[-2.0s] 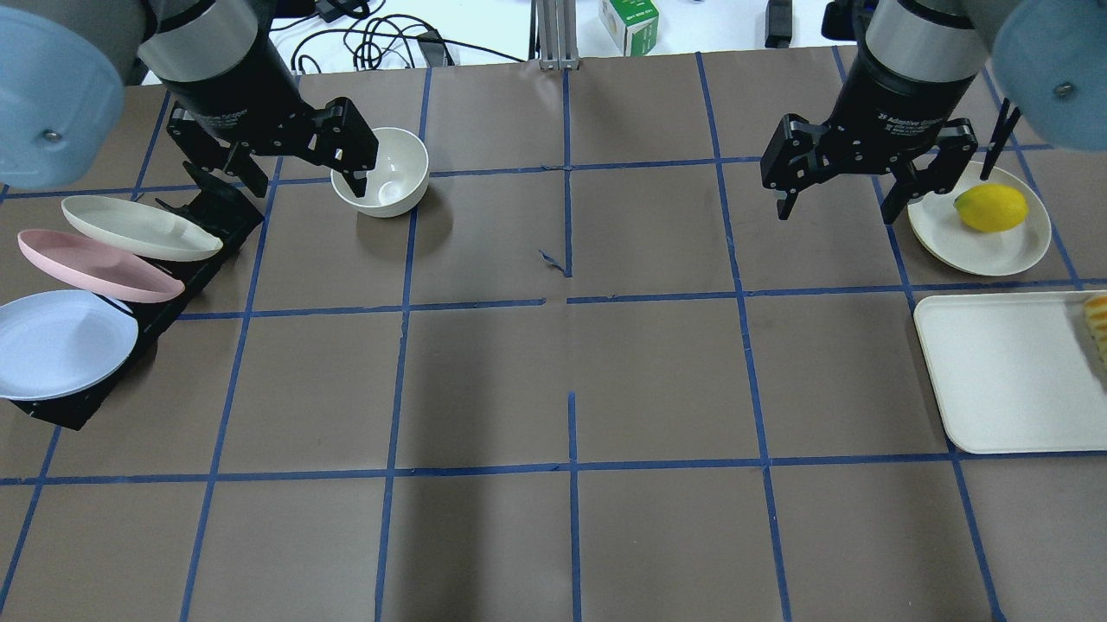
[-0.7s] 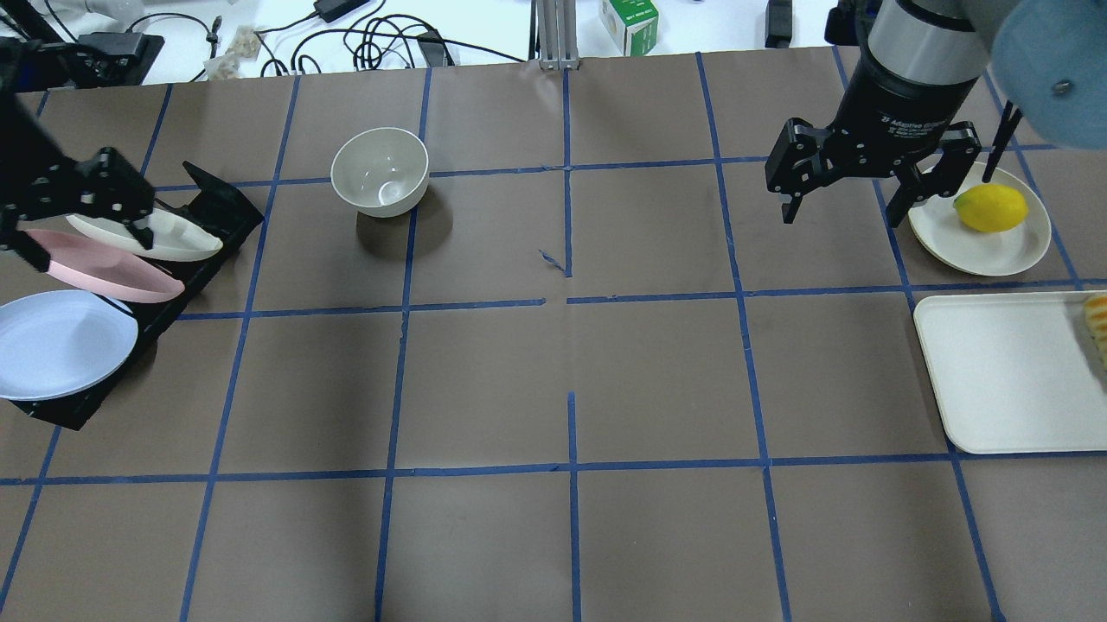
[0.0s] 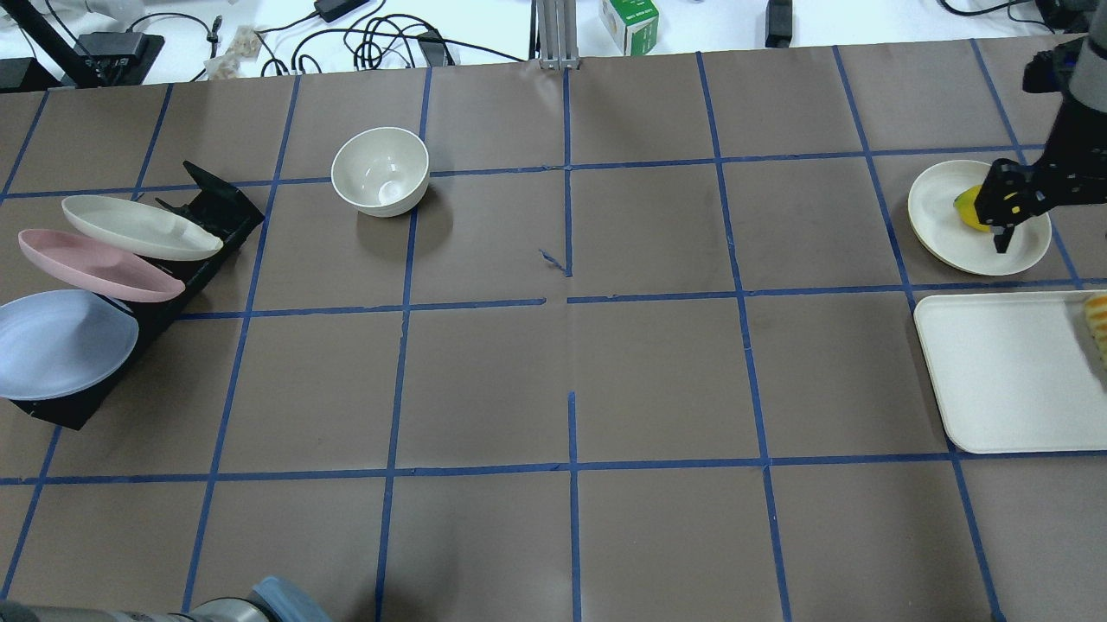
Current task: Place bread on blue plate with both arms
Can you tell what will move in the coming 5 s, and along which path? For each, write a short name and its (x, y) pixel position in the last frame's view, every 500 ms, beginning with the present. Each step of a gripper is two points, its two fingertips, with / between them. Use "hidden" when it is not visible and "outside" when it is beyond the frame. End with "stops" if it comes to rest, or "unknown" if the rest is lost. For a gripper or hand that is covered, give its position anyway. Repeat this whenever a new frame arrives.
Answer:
blue plate: (57, 344) (57, 344) (57, 344) (57, 344) (60, 342) (62, 340) (62, 339) (56, 339) (37, 351) (33, 403) (164, 372)
striped bread roll: (1104, 332) (1104, 332) (1104, 332) (1104, 332) (1104, 332) (1104, 332) (1105, 333) hidden (1105, 271) (1069, 260) (978, 247)
robot's left gripper: outside outside outside/(14, 351) outside/(15, 358) outside/(10, 362) outside/(0, 369) outside outside outside outside (31, 419)/(31, 419)
robot's right gripper: (1005, 249)/outside (1079, 257)/outside (1103, 288)/outside outside (1102, 325)/outside (1096, 332)/outside outside outside outside (1053, 237)/(1063, 236) (965, 212)/(975, 213)

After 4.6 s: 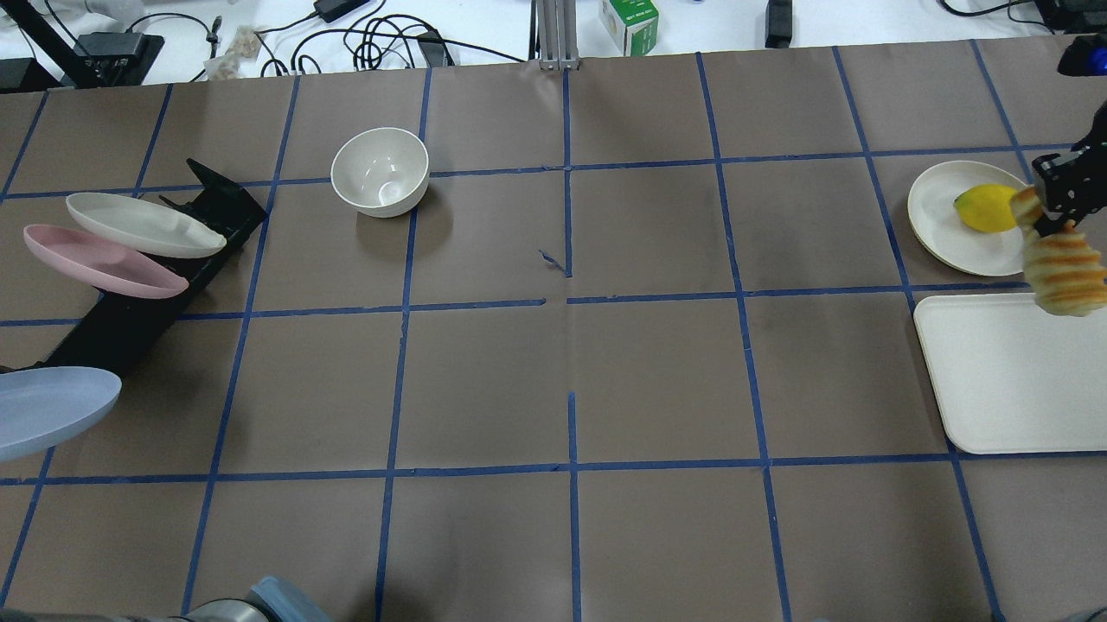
blue plate: (33, 415) (199, 361) (362, 309) (441, 314) (520, 319) (579, 324) stops
striped bread roll: (1060, 257) (957, 244) (855, 232) (802, 236) (749, 240) (698, 247) (655, 260) (601, 283) (564, 316) (572, 345) (578, 343)
robot's left gripper: outside (76, 403)/(76, 403) (293, 340)/(293, 340) (449, 323)/(449, 323) (511, 342)/(511, 342) (512, 335)/(514, 334) (410, 278)/(468, 259) (282, 230)/(365, 224) (268, 197)/(357, 194) (263, 194)/(351, 192) (244, 188)/(331, 186)
robot's right gripper: (1038, 231)/(1047, 231) (946, 209)/(955, 210) (849, 208)/(859, 209) (788, 212)/(797, 213) (742, 210)/(751, 210) (690, 218)/(698, 218) (653, 229)/(660, 229) (595, 254)/(602, 254) (564, 294)/(570, 295) (576, 332)/(583, 333) (560, 316)/(600, 321)

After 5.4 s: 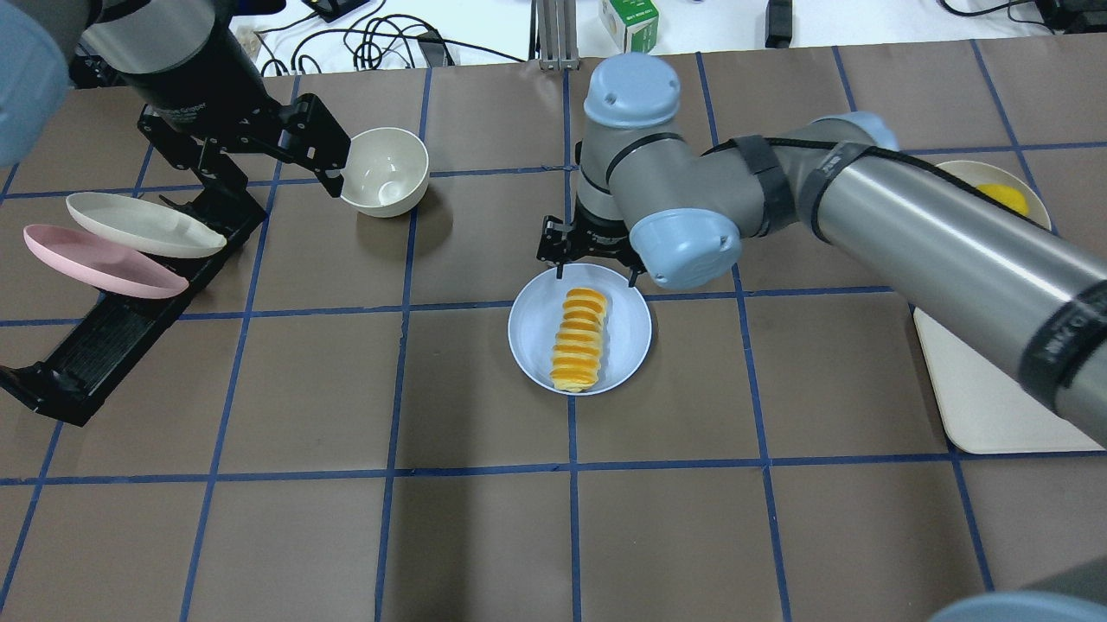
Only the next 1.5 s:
robot's right gripper: (568, 273)/(633, 281) (699, 229)/(777, 243) (770, 232)/(861, 244) (786, 234)/(884, 239)

